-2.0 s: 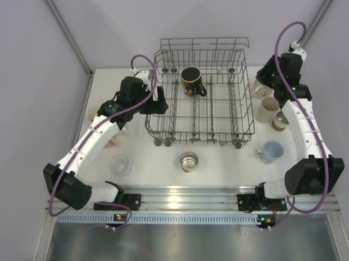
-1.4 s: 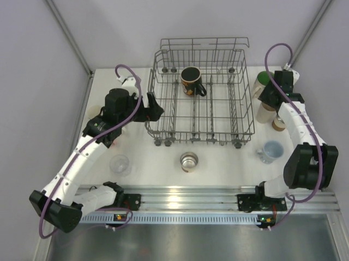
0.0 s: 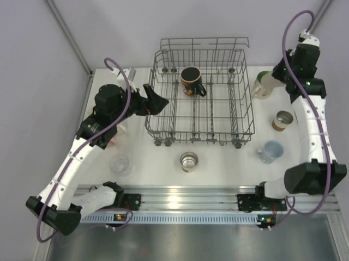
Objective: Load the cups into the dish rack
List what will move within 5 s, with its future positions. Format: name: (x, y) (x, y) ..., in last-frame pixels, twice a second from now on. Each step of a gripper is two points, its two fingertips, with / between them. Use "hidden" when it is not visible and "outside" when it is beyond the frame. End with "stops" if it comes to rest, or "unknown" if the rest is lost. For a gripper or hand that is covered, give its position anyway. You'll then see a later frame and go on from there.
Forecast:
beige tumbler: (274, 80) (211, 79) (202, 79) (197, 85) (193, 83) (187, 74) (171, 76) (168, 78) (168, 80) (168, 77) (169, 76)
robot's left gripper: (151, 101)/(167, 101) (168, 94)/(180, 94) (179, 81)/(184, 84) (181, 81)/(183, 83) (184, 84)/(185, 84) (172, 70)/(182, 69) (159, 70)/(172, 71) (158, 73)/(171, 75) (159, 75)/(172, 77) (159, 72)/(172, 74) (159, 70)/(172, 72)
robot's right gripper: (276, 69)/(276, 69) (222, 78)/(223, 78) (216, 80)/(216, 80) (212, 86)/(212, 86) (208, 89)/(208, 86) (210, 96)/(220, 93) (206, 112)/(220, 111) stops

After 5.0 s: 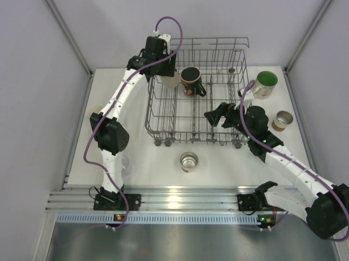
beige tumbler: (169, 76) (170, 80) (170, 79) (169, 76) (170, 80) (171, 83) (171, 85) (172, 87) stops
robot's left gripper: (159, 70)/(172, 72) (162, 75)/(174, 77) (161, 74)/(174, 76) (159, 71)/(172, 73) (160, 73)/(173, 76) (162, 77)/(175, 79) (163, 76)/(179, 79) (159, 71)/(177, 74) (155, 93)/(175, 95) (154, 113)/(172, 115) (147, 118)/(165, 120)
robot's right gripper: (205, 113)/(220, 111) (205, 113)/(220, 111) (205, 114)/(220, 112) (205, 114)/(220, 112) (205, 114)/(220, 112) (205, 114)/(220, 112) (205, 114)/(220, 112) (205, 114)/(220, 112) (207, 105)/(223, 106) (231, 82)/(250, 92) (268, 87)/(282, 102)

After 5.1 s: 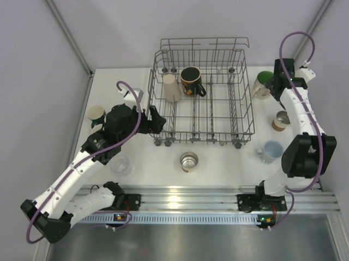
floral mug with green interior: (263, 85) (263, 85) (263, 85) (262, 85) (268, 82) (269, 65) (230, 74) (208, 96) (197, 96) (188, 93) (185, 93)
robot's left gripper: (147, 117)/(165, 120) (144, 115)/(162, 118) (142, 115)/(161, 118) (141, 115)/(160, 118) (142, 116)/(161, 119) (152, 113)/(169, 117) (175, 104)/(185, 110) (184, 113)/(190, 119) (188, 114)/(193, 122) (190, 114)/(196, 121) (190, 111)/(194, 114)
robot's right gripper: (272, 89)/(286, 104) (273, 79)/(284, 91) (270, 82)/(279, 90) (272, 89)/(272, 90) (275, 88)/(276, 89) (289, 62)/(290, 63) (236, 68)/(236, 69) (208, 88)/(208, 88) (195, 91)/(195, 91) (186, 89)/(186, 89) (184, 88)/(184, 88)

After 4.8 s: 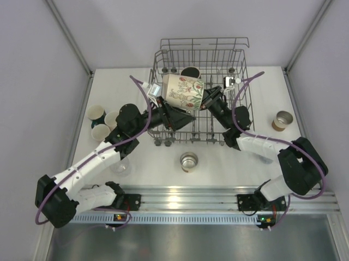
floral mug with green interior: (185, 93) (185, 92) (185, 95) (186, 99) (183, 86) (178, 90) (173, 92) (172, 93) (172, 95) (171, 97) (169, 99)
robot's left gripper: (190, 113)/(196, 117) (190, 112)/(192, 113) (190, 114)/(191, 115) (185, 117)/(187, 118) (179, 102)/(182, 103) (172, 107)/(175, 107) (164, 103)/(167, 104) (168, 105)/(170, 106) (166, 109)/(169, 110) stops
robot's right gripper: (184, 88)/(184, 88) (182, 92)/(182, 92) (181, 95)/(181, 95) (186, 103)/(185, 107) (196, 102)/(197, 106) (209, 97)/(215, 96) (208, 99)/(214, 99) stops

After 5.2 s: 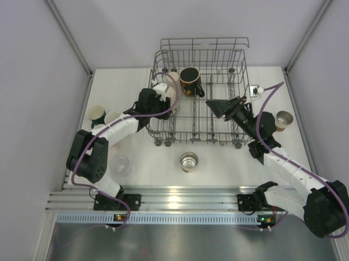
plain white mug: (116, 123) (116, 123) (116, 123) (116, 123) (116, 123) (116, 123) (116, 123) (116, 123) (115, 123) (115, 123) (116, 116)
robot's left gripper: (164, 110)/(171, 112) (164, 92)/(172, 94) (164, 84)/(172, 85) (148, 90)/(159, 90) (113, 102)/(129, 95) (105, 116)/(118, 105) (100, 121)/(112, 111) (109, 120)/(121, 114) (114, 119)/(124, 114) (120, 119)/(122, 117) (123, 111)/(124, 110)
robot's right gripper: (208, 100)/(214, 99) (208, 101)/(214, 101) (207, 102)/(214, 102) (211, 97)/(223, 99) (215, 103)/(231, 107) (213, 109)/(229, 112) stops

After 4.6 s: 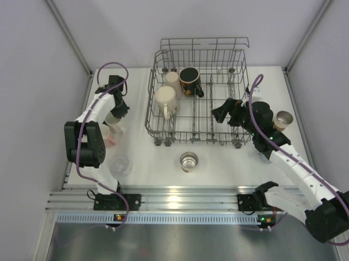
plain white mug: (115, 122) (117, 114) (115, 99) (127, 87) (158, 88) (159, 87) (160, 87) (164, 95) (187, 85) (214, 71) (215, 71)
robot's left gripper: (121, 117)/(123, 117) (124, 109)/(125, 108) (121, 94)/(122, 93) (131, 77)/(132, 76) (154, 82)/(155, 82) (157, 87)/(157, 87) (155, 88)/(155, 88) (156, 94)/(157, 96) (156, 98)/(161, 99) (150, 101)/(158, 103) (148, 102)/(158, 104)
robot's right gripper: (213, 110)/(229, 112) (213, 111)/(229, 112) (207, 115)/(221, 114) (189, 119)/(198, 115) (173, 113)/(179, 109) (154, 106)/(159, 102) (152, 107)/(153, 106) (156, 113)/(157, 112) (177, 106)/(178, 106) (211, 86)/(212, 85) (218, 83)/(219, 83)

